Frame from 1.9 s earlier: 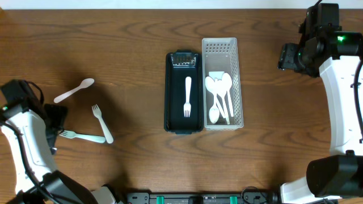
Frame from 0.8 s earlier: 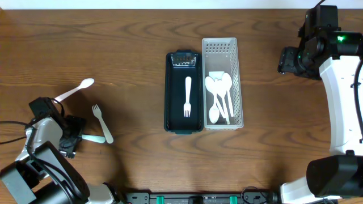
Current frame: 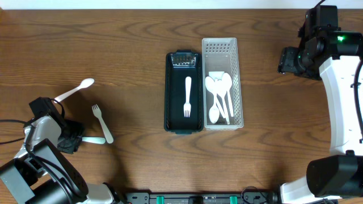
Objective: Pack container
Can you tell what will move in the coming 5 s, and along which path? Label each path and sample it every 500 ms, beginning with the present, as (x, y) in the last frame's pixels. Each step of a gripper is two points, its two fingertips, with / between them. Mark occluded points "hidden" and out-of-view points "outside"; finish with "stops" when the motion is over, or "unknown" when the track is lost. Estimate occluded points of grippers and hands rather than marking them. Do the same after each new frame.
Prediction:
mint green plastic fork: (82, 139) (104, 128) (137, 109) (163, 96) (168, 101) (173, 105) stops
robot's left gripper: (76, 146)/(80, 136) (79, 141)/(79, 140) (99, 92)/(101, 91) (172, 91)/(174, 91) (170, 98)/(188, 101) (120, 57)/(147, 60) (69, 100)/(92, 88) (88, 114)/(108, 104) (92, 116)/(111, 106) (98, 113)/(109, 107) (100, 112)/(106, 109)

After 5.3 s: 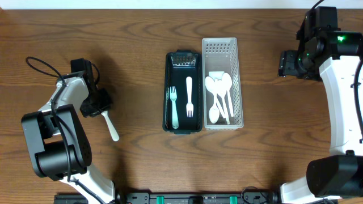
white plastic fork: (109, 122) (118, 116) (158, 88) (173, 96) (186, 103) stops
robot's left gripper: (101, 112)/(106, 109) (107, 101)/(112, 99) (174, 60)/(180, 61) (181, 81)/(197, 86) (146, 56)/(169, 61) (56, 63)/(72, 42) (81, 71)/(76, 47) (90, 82)/(82, 62) (97, 93)/(88, 73) (90, 94)/(80, 74) (86, 95)/(77, 75)

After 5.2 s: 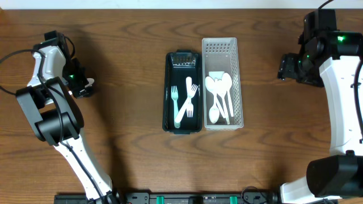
white plastic spoon: (71, 92) (72, 92) (72, 91) (72, 91) (72, 91) (72, 89) (73, 85) (130, 64) (186, 79) (186, 87) (188, 87)
robot's left gripper: (89, 95)/(80, 76) (89, 92)/(82, 77) (92, 89)/(89, 79) (92, 90)/(88, 80) (88, 89)/(85, 82) (87, 88)/(85, 82) (84, 80)/(86, 73) (146, 62)/(155, 59) (180, 86)/(188, 88) (174, 92)/(189, 97) (155, 68)/(183, 77)
robot's right gripper: (282, 74)/(307, 80) (282, 74)/(306, 79) (282, 75)/(307, 80) (282, 75)/(306, 81) (282, 75)/(307, 81) (282, 75)/(307, 81) (282, 71)/(306, 76) (283, 59)/(307, 64) (288, 60)/(313, 64) (288, 62)/(313, 65) (288, 56)/(313, 59)

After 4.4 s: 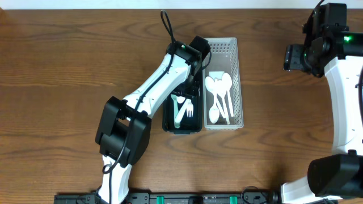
robot's left gripper: (178, 93)/(187, 96) (161, 80)/(185, 88) (95, 16)/(128, 9) (61, 24)/(95, 18) (62, 80)/(98, 73) (67, 118)/(102, 110) (72, 122)/(107, 116) (80, 138)/(112, 133) (82, 148)/(114, 144) stops
robot's right gripper: (288, 61)/(313, 65) (288, 61)/(313, 64) outside (264, 5)/(298, 1) (272, 54)/(308, 52) (275, 97)/(309, 97) (269, 130)/(300, 128) (271, 140)/(303, 139) (282, 118)/(318, 119) (272, 111)/(303, 115) (273, 111)/(303, 115)

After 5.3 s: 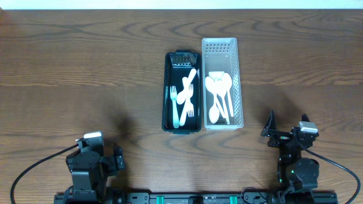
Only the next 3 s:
robot's left gripper: (82, 148)/(114, 144) (82, 148)/(114, 144) (82, 148)/(114, 144) (77, 117)/(111, 111) (89, 114)/(120, 111) (97, 116)/(127, 114) (97, 116)/(127, 115)

